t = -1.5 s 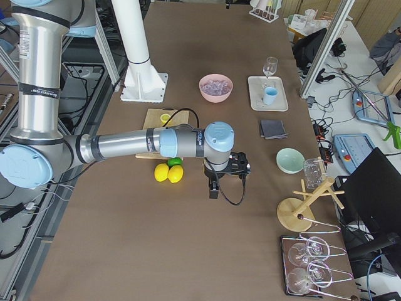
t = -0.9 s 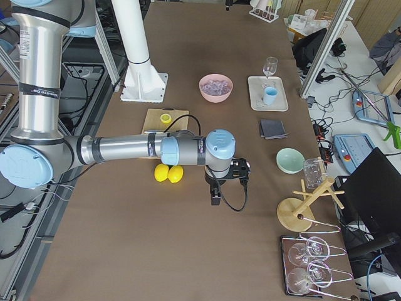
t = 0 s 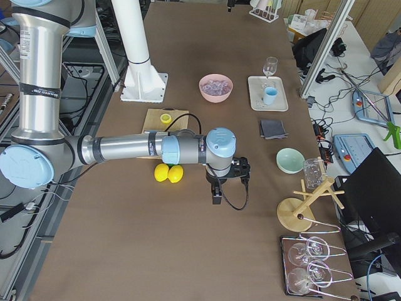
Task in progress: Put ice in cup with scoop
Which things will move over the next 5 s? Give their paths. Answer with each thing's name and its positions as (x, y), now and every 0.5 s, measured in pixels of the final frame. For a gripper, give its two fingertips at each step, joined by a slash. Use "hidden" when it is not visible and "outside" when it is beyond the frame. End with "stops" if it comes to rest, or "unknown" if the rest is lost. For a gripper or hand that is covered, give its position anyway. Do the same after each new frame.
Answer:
metal scoop: (231, 166) (231, 166) (231, 166) (231, 166) (231, 166) (231, 166) (230, 165) (230, 164) (229, 147) (227, 125) (225, 108)
robot's left gripper: (232, 9)/(229, 13) (236, 7)/(231, 11) (234, 20)/(227, 23) (228, 34)/(217, 36) (224, 53)/(211, 55) (226, 62)/(213, 63) (225, 70)/(212, 70) (227, 77)/(213, 77) (226, 79)/(212, 77) stops
robot's right gripper: (214, 179)/(215, 200) (214, 171)/(211, 191) (217, 159)/(215, 178) (219, 149)/(215, 166) (217, 153)/(214, 168) (215, 156)/(212, 171) (212, 160)/(210, 170) (209, 164)/(209, 167) (205, 150)/(206, 153) (207, 131)/(208, 134) (207, 113)/(209, 115)

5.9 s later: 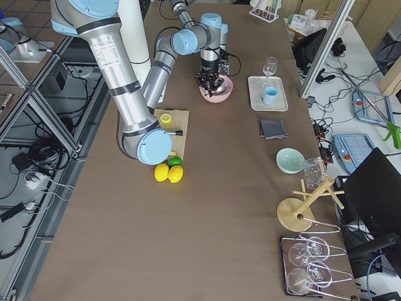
robot's right gripper: (207, 95)/(210, 96) (208, 89)/(212, 90) (210, 84)/(214, 84) (211, 85)/(215, 86) (211, 86)/(215, 86) (212, 87)/(216, 87) (214, 88)/(218, 88) (213, 93)/(217, 92) (213, 98)/(216, 98) (212, 103)/(216, 102) (209, 105)/(213, 105)

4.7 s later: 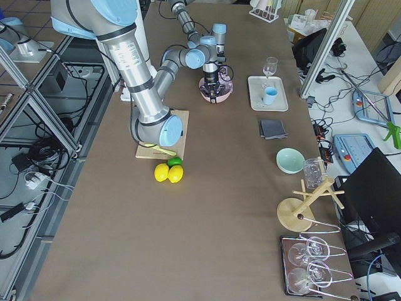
metal scoop: (216, 90) (217, 91) (219, 91) (221, 90) (223, 87) (224, 85) (228, 84) (231, 84) (237, 84) (250, 84) (264, 85)
robot's left gripper: (222, 82)/(208, 81) (222, 82)/(208, 81) (222, 82)/(208, 81) (221, 82)/(208, 81) (221, 82)/(208, 81) (221, 82)/(208, 81) (221, 82)/(208, 81) (221, 82)/(208, 81) (221, 81)/(208, 80) (220, 76)/(207, 76) (220, 74)/(207, 74)
robot's right gripper: (211, 103)/(215, 103) (209, 105)/(212, 105) (209, 104)/(212, 104) (210, 104)/(213, 104) (209, 101)/(213, 102) (211, 99)/(215, 100) (212, 98)/(215, 99) (212, 97)/(214, 99) (221, 97)/(224, 99) (237, 96)/(239, 99) (246, 96)/(248, 98)

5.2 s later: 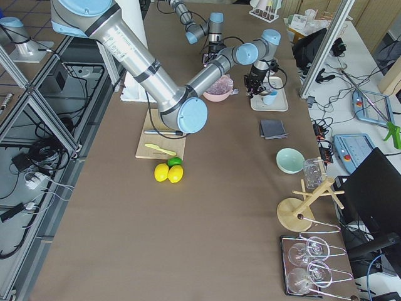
metal scoop: (269, 85) (268, 87) (268, 89) (267, 89) (265, 89) (261, 98) (255, 116) (246, 138) (233, 166) (231, 179) (229, 184)
robot's left gripper: (220, 71)/(207, 71) (220, 60)/(210, 62) (233, 35)/(229, 40) (242, 10)/(240, 17) outside/(236, 1) outside/(228, 0) outside/(226, 1) outside stops
robot's right gripper: (248, 96)/(250, 98) (253, 94)/(256, 96) (253, 92)/(256, 94) (253, 93)/(255, 95) (252, 93)/(255, 95) (245, 97)/(248, 99) (237, 115)/(238, 117) (224, 137)/(225, 141) (209, 165)/(209, 168) (206, 179)/(206, 183) (206, 184)/(206, 188)

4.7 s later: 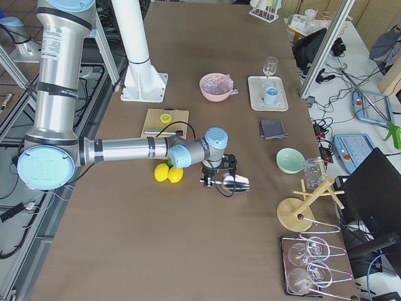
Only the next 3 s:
robot's right gripper: (206, 182)/(206, 186) (206, 182)/(206, 189) (208, 171)/(208, 189) (210, 170)/(210, 189) (207, 179)/(207, 200) (205, 182)/(206, 203) (205, 183)/(205, 204)

